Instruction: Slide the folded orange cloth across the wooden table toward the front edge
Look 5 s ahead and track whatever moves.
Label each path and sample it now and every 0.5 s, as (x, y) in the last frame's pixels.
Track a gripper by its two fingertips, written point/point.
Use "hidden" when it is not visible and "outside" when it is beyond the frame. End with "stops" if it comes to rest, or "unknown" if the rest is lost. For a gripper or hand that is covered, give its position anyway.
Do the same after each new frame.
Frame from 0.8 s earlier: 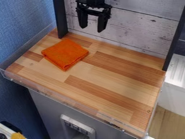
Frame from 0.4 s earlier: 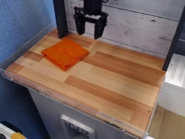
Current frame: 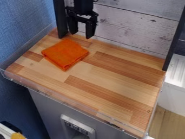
folded orange cloth: (65, 54) (65, 54) (65, 54) (65, 54) (65, 54) (65, 54) (66, 56) (68, 60) (69, 64) (71, 72) (71, 77)
black robot gripper: (74, 34)/(88, 39) (71, 34)/(86, 39) (69, 34)/(83, 39) (67, 33)/(80, 39) (68, 39)/(76, 43) (69, 47)/(72, 48) (70, 55)/(73, 56) (73, 61)/(76, 61) (75, 66)/(78, 66) (77, 73)/(81, 74) (76, 73)/(84, 75)

